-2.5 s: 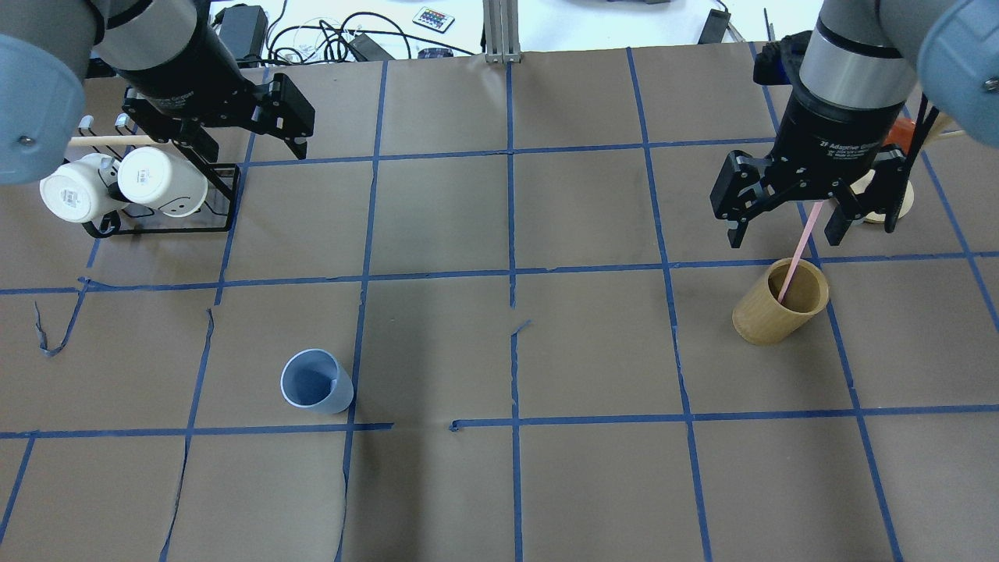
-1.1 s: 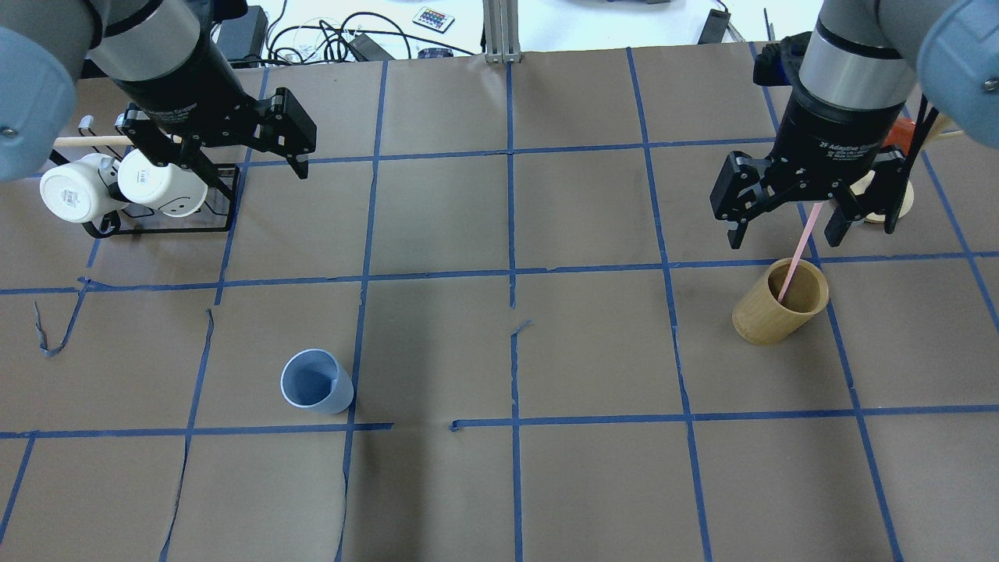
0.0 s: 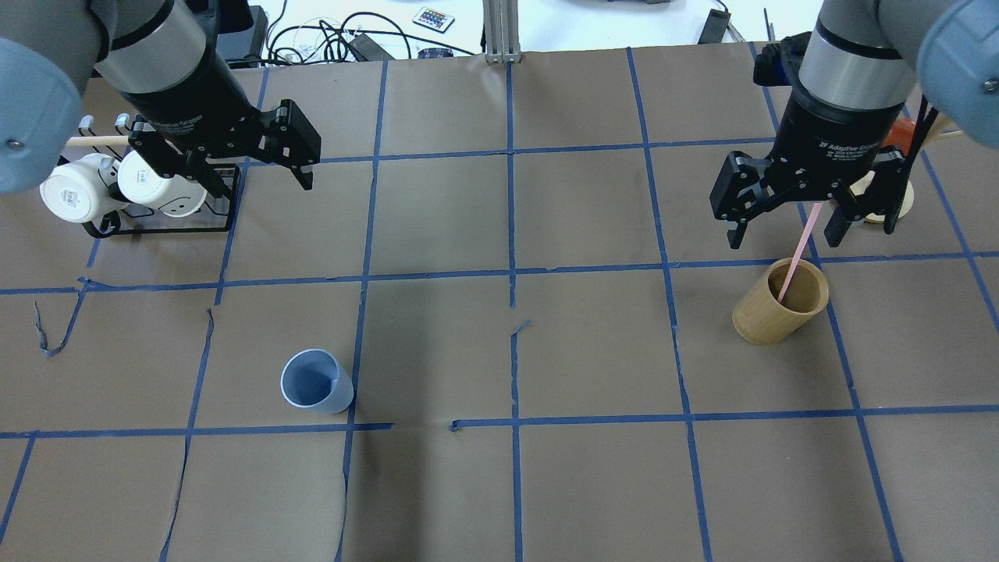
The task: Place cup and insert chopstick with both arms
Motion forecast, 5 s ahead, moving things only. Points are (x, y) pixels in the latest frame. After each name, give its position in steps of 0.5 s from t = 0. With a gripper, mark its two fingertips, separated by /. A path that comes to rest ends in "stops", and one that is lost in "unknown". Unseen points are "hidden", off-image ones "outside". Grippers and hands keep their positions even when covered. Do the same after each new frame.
light blue cup: (317, 382) (317, 382) (317, 382) (317, 382) (318, 381) (340, 357) (365, 334) (440, 340) (468, 347) (492, 353) (507, 357)
pink chopstick: (796, 259) (796, 259) (796, 259) (796, 259) (796, 259) (796, 259) (796, 259) (796, 259) (799, 250) (802, 240) (816, 197)
robot's left gripper: (222, 201)/(304, 197) (219, 257)/(293, 269) (210, 318)/(276, 327) (235, 360)/(297, 356) (255, 386)/(306, 381) (288, 370)/(292, 369) (337, 337)/(340, 336) (425, 347)/(428, 347) (469, 356)/(472, 355) (478, 363)/(484, 363) (465, 326)/(500, 321)
robot's right gripper: (735, 243)/(824, 242) (735, 240)/(825, 239) (738, 188)/(826, 186) (782, 176)/(863, 171) (769, 197)/(847, 201) (791, 213)/(863, 225) (784, 205)/(836, 218) (799, 205)/(817, 210) (796, 195)/(803, 197) (814, 175)/(822, 177) (845, 102)/(853, 104)

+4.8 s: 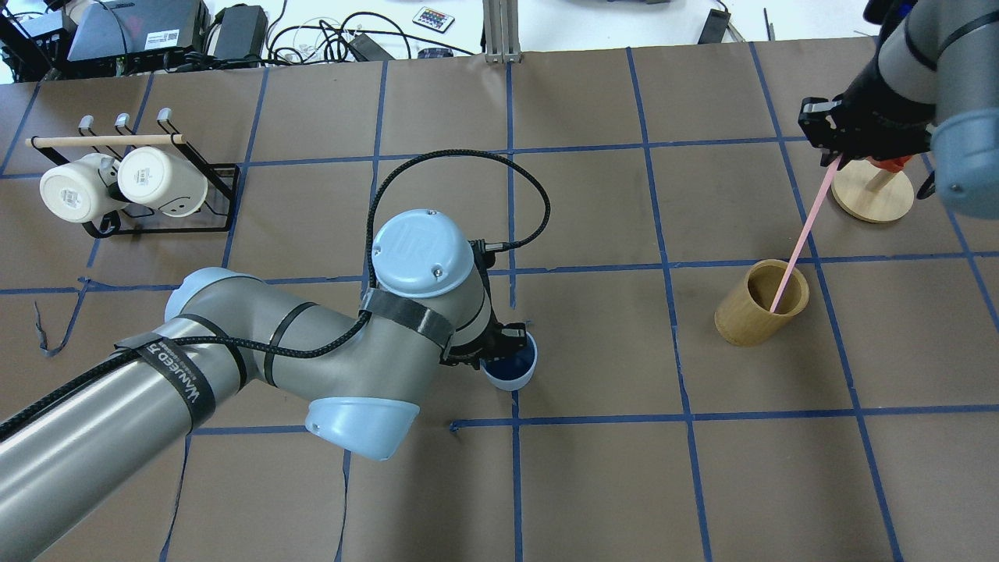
pink chopstick: (804, 234) (809, 171) (680, 165) (588, 195) hidden hidden hidden hidden (520, 320) stops
robot's left gripper: (478, 350)/(489, 349) (422, 285)/(488, 279) (312, 232)/(385, 235) (256, 207)/(335, 208) (222, 200)/(304, 202) (213, 204)/(295, 206) (220, 205)/(301, 205) (221, 205)/(302, 206) (220, 206)/(302, 207) (222, 201)/(303, 200) (222, 200)/(303, 198)
robot's right gripper: (838, 137)/(846, 138) (819, 74)/(828, 76) (695, 75)/(703, 77) (569, 144)/(577, 146) (521, 185)/(529, 187) (511, 217)/(518, 219) (517, 241)/(524, 243) (516, 245)/(532, 248) (490, 204)/(560, 220) (554, 124)/(640, 136) (685, 123)/(778, 122)

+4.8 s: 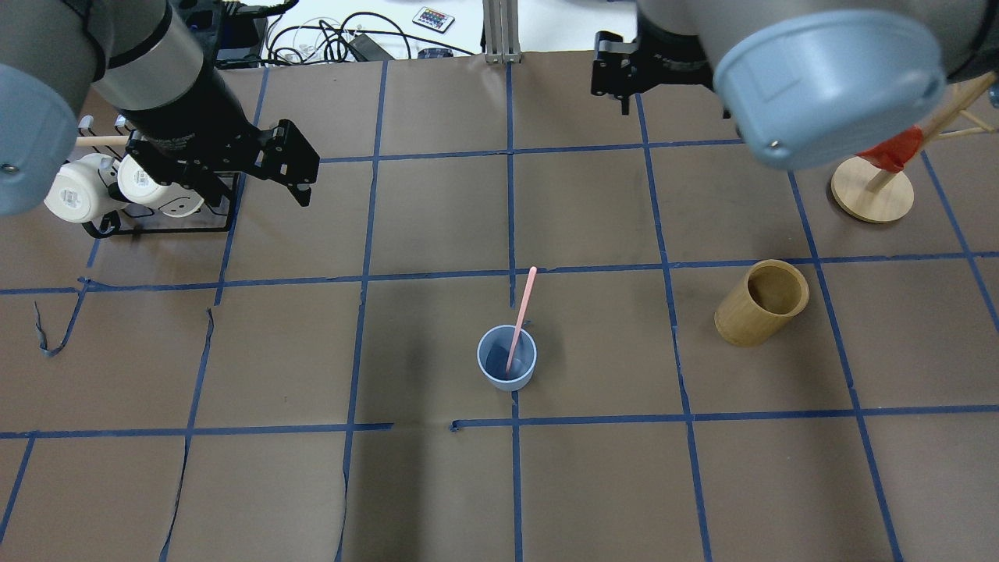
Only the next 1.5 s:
robot's right gripper: (634, 108)/(725, 112) (731, 164)/(824, 160) (753, 193)/(843, 187) (748, 177)/(840, 179)

